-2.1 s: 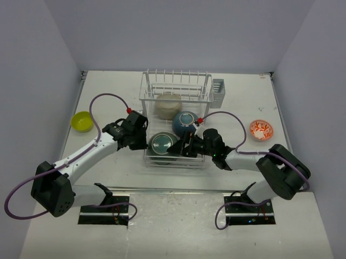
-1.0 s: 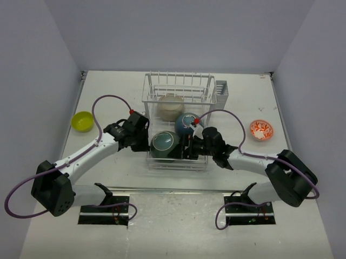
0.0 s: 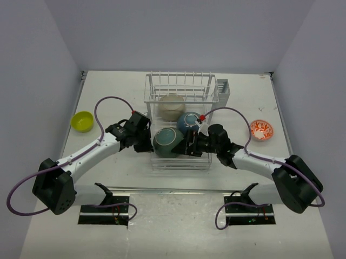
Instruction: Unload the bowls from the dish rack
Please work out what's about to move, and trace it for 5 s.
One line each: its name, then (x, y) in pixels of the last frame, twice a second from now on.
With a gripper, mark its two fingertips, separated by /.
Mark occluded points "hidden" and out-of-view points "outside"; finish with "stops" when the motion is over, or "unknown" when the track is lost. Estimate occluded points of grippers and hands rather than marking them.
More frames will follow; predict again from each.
green bowl: (169, 142) (170, 142) (169, 141) (170, 140) (170, 137) (171, 135) (172, 134) (172, 132) (172, 131) stops
robot's right gripper: (172, 151)/(181, 152) (172, 148)/(181, 151) (171, 144)/(179, 148) (172, 142)/(177, 146) (172, 143)/(175, 145) (171, 143)/(173, 145) (170, 142)/(172, 143) (171, 141)/(172, 141) (173, 138)/(175, 139) (177, 136)/(178, 137) (176, 133)/(178, 135)

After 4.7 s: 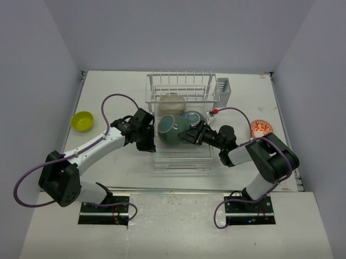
green bowl: (174, 129) (173, 127) (172, 125) (172, 124) (172, 123) (173, 123) (173, 123) (174, 123) (175, 126) (178, 131) (182, 137)
robot's left gripper: (155, 151)/(155, 151) (156, 152)/(156, 152) (158, 151)/(158, 151) (159, 151)/(159, 151) (159, 151)/(159, 151) (159, 151)/(159, 151) (160, 151)/(160, 151) (160, 151)/(160, 151) (160, 151)/(160, 151) (162, 151)/(162, 151) (164, 151)/(164, 151)
robot's right gripper: (178, 134)/(179, 136) (175, 132)/(176, 133) (176, 129)/(177, 131) (176, 128)/(177, 129) (175, 124)/(176, 125) (175, 122)/(175, 123) (176, 124)/(176, 125) (175, 125)/(175, 126) (176, 127)/(176, 128) (177, 133)/(177, 134) (180, 139)/(180, 140)

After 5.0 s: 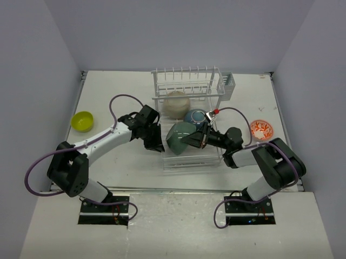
green bowl: (182, 138) (184, 140) (185, 140) (187, 137) (189, 131) (194, 129) (204, 131) (227, 135) (253, 145) (267, 153) (271, 156)
robot's right gripper: (181, 140)/(181, 140) (182, 141)/(182, 142) (181, 139)/(182, 139) (183, 137)/(183, 137) (181, 127)/(182, 127) (187, 128)/(187, 128) (196, 129)/(197, 129) (214, 131)/(215, 131) (238, 136)/(239, 137) (252, 144)/(254, 145) (257, 148)/(258, 148)

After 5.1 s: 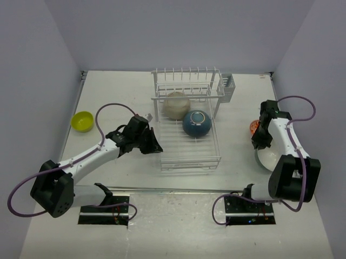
robot's right gripper: (257, 148)/(258, 149) (257, 150)/(258, 151) (259, 149)/(261, 150) (257, 142)/(266, 146) (221, 121)/(221, 121) (205, 116)/(205, 116) (197, 114)/(197, 114) (200, 120)/(200, 120) (200, 129)/(200, 129) (198, 123)/(198, 123) (199, 117)/(199, 117)

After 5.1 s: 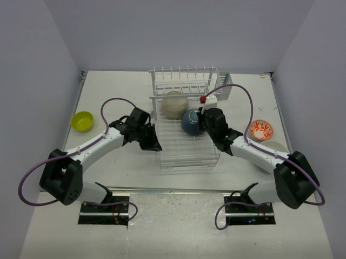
blue bowl: (195, 122) (193, 124) (189, 131) (181, 143) (180, 148) (180, 148) (180, 148) (179, 148) stops
robot's right gripper: (198, 117)/(198, 117) (196, 120)/(196, 120) (187, 128)/(187, 128) (179, 141)/(179, 141) (181, 139)/(190, 135) (187, 145)/(201, 144) (183, 148)/(198, 150) (183, 150)/(197, 154) (180, 150)/(193, 154) (178, 150)/(191, 153) (181, 147)/(195, 149)

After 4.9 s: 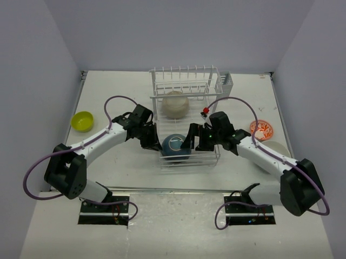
blue bowl: (176, 148) (177, 148) (177, 148) (176, 148) (175, 147) (176, 145) (176, 143) (178, 141) (181, 139) (185, 138) (192, 134)
robot's right gripper: (181, 147)/(195, 149) (183, 145)/(195, 148) (181, 146)/(192, 150) (180, 148)/(190, 151) (181, 146)/(189, 149) (180, 142)/(186, 146) (178, 140)/(181, 144) (178, 141)/(178, 142) (177, 138)/(177, 138) (180, 137)/(180, 138) (196, 134)/(196, 134)

